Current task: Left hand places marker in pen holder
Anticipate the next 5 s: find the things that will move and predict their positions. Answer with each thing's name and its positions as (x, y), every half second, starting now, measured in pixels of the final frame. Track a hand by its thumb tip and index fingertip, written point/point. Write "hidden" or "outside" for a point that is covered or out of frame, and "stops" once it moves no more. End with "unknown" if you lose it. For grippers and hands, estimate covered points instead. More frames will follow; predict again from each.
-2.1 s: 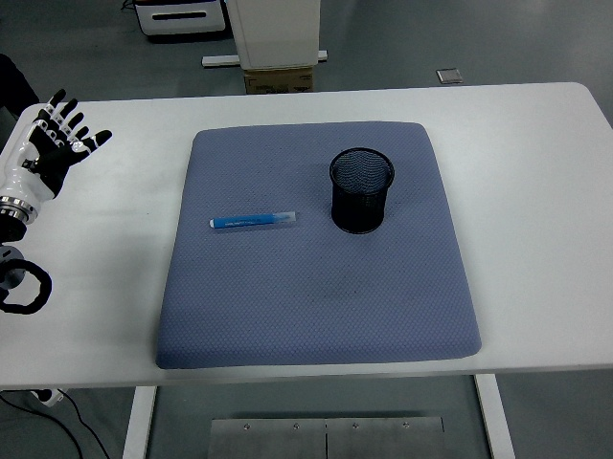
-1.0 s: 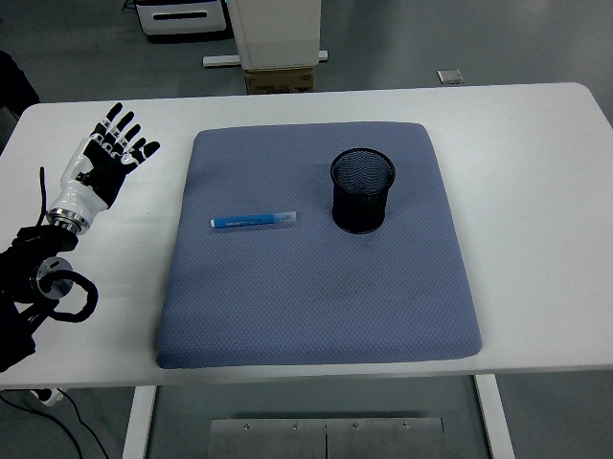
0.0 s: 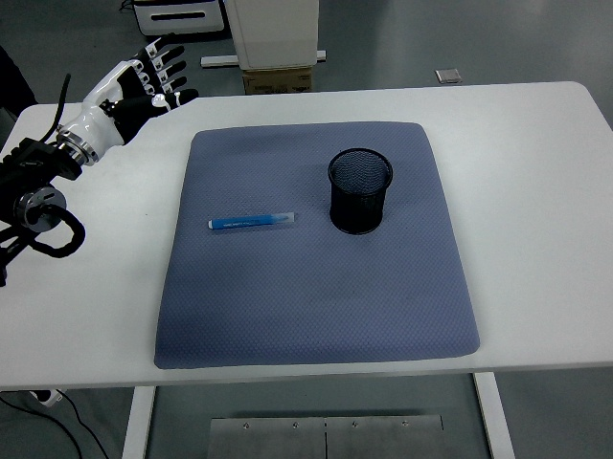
blue marker: (253, 220) (253, 220) (253, 220) (253, 220) (253, 220) (253, 220) (252, 220) (249, 221) (244, 224) (242, 227) (248, 226)
black and white robot left hand: (197, 93)/(175, 36) (247, 158)/(257, 83) (250, 215)/(289, 144) (241, 254)/(297, 196) (240, 256)/(296, 201) (240, 255)/(299, 202) (242, 255)/(299, 206) (243, 252)/(295, 213) (245, 245)/(286, 220) (244, 240)/(274, 225) (251, 236)/(268, 233)

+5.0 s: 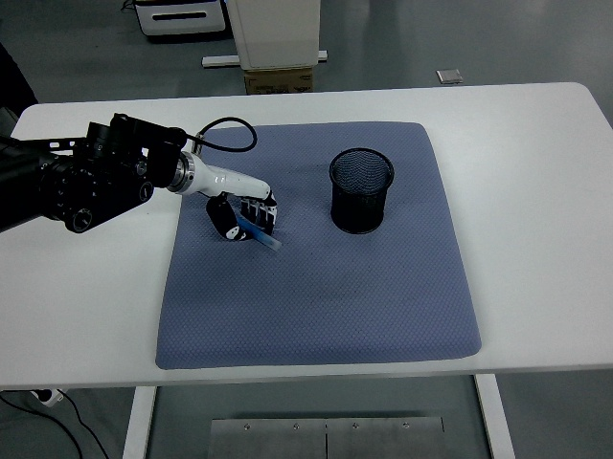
blue marker: (248, 226) (250, 226) (255, 223) (264, 212) (263, 213) (260, 220) (260, 215) (262, 204) (266, 192) (267, 178) (280, 147)
black and white robot left hand: (251, 236)/(268, 233) (253, 236)/(269, 236) (259, 233)/(275, 232) (266, 225)/(281, 223) (266, 227)/(281, 224) (263, 232)/(278, 230) (262, 228)/(277, 225) (265, 217)/(281, 214) (271, 205)/(286, 201) (274, 191)/(288, 186) (288, 159)/(302, 152)

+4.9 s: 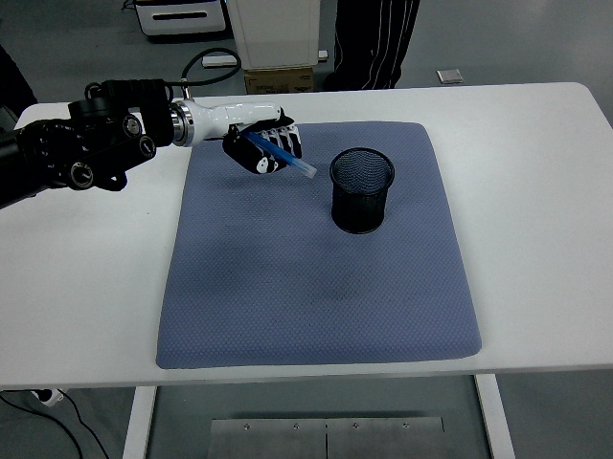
blue marker: (278, 152) (288, 133) (307, 116) (360, 128) (380, 128) (384, 131) (390, 133) (371, 174) (366, 185) stops
black and white robot left hand: (284, 164)/(299, 158) (298, 145)/(311, 135) (318, 124)/(331, 112) (371, 137)/(384, 122) (389, 136)/(401, 118) (393, 138)/(403, 119) (397, 138)/(406, 119) (404, 143)/(411, 103) (361, 118)/(350, 54) (268, 96)/(246, 38) (148, 96)/(112, 55)

